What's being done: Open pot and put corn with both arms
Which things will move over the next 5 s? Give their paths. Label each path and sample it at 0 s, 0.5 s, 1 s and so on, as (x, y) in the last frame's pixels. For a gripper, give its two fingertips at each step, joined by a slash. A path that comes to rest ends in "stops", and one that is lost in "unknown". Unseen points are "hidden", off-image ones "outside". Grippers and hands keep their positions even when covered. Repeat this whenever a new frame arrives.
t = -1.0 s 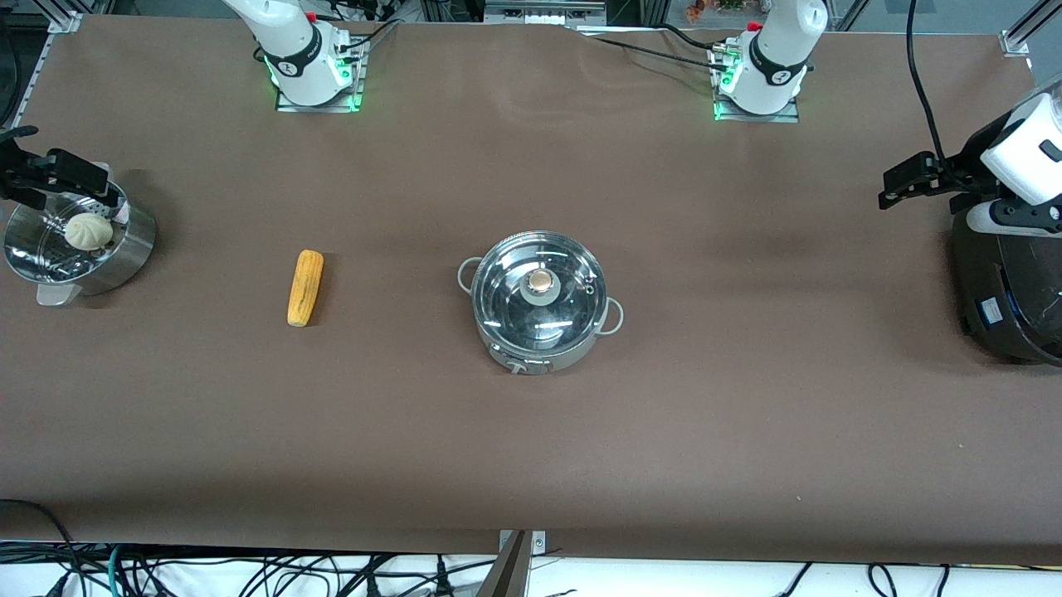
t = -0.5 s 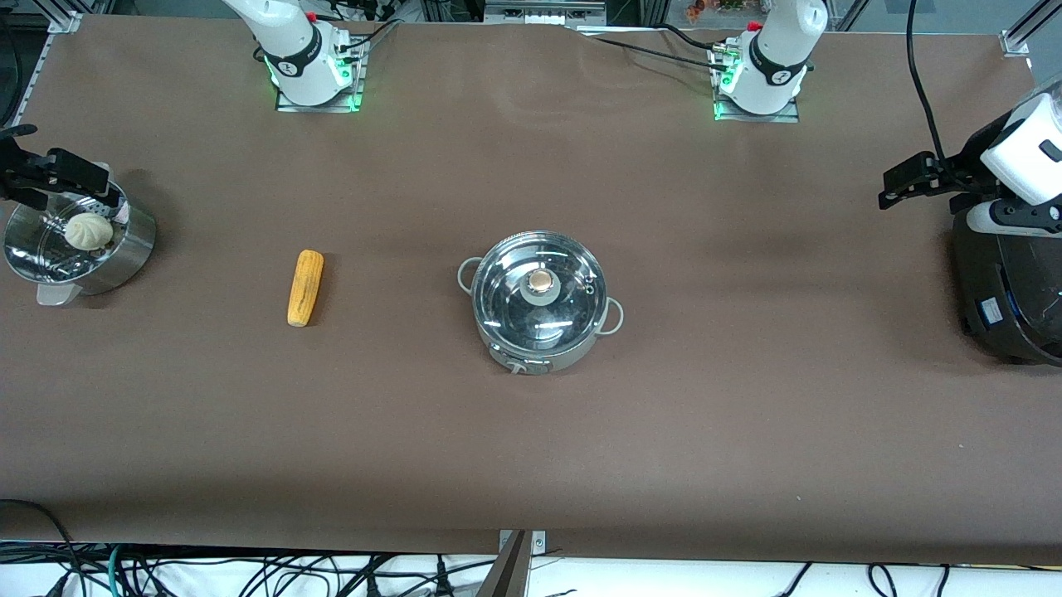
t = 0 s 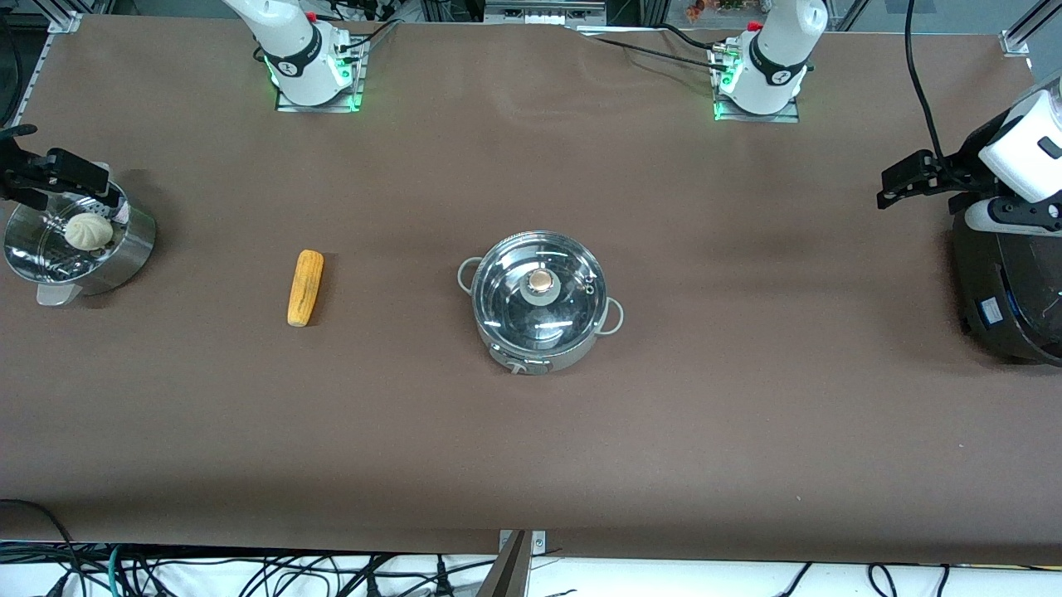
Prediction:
yellow corn cob: (305, 287) (305, 287) (305, 287) (305, 287) (305, 287) (305, 287) (306, 287) (308, 289) (293, 289) (263, 284) (255, 272)
robot's left gripper: (881, 202)/(948, 207) (880, 201)/(948, 207) (746, 220)/(809, 222) (597, 231)/(655, 238) (515, 248)/(569, 252) (513, 274)/(565, 278) (516, 285)/(567, 289) (512, 284)/(559, 288) (518, 288)/(553, 290) (524, 290)/(550, 292) (539, 280)/(567, 281)
robot's right gripper: (49, 204)/(114, 201) (49, 204)/(115, 202) (53, 206)/(118, 203) (108, 234)/(168, 229) (179, 271)/(229, 272) (252, 273)/(296, 280) (281, 273)/(320, 281) (302, 279)/(326, 284) (296, 279)/(310, 281) (260, 274)/(277, 276) (256, 258)/(273, 260)

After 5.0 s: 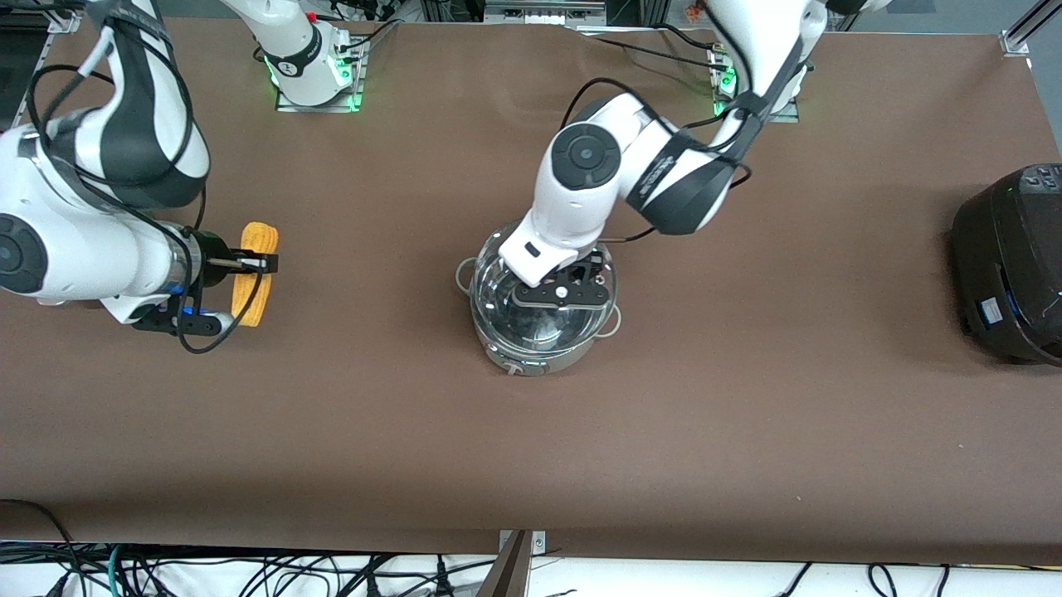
yellow corn cob: (254, 274) (265, 254) (346, 254) (478, 269) (520, 298) (531, 299) (542, 294) (549, 302) (555, 310) stops
glass pot lid with knob: (543, 290) (653, 328) (768, 351) (787, 364) (779, 366) stops
robot's left gripper: (535, 280)/(563, 282) (645, 323)/(674, 331) (765, 349)/(794, 361) (786, 363)/(811, 376) (774, 361)/(798, 372) (768, 358)/(802, 374) (776, 334)/(824, 350) (828, 262)/(889, 267) (888, 192)/(954, 192) (881, 184)/(945, 183) (877, 183)/(940, 182)
robot's right gripper: (255, 261)/(272, 262) (269, 240)/(287, 241) (348, 241)/(366, 245) (486, 255)/(503, 261) (520, 293)/(534, 299) (532, 290)/(546, 296) (532, 283)/(557, 292) (489, 280)/(534, 297) (338, 264)/(396, 278) (161, 214)/(227, 219) (118, 214)/(182, 215)

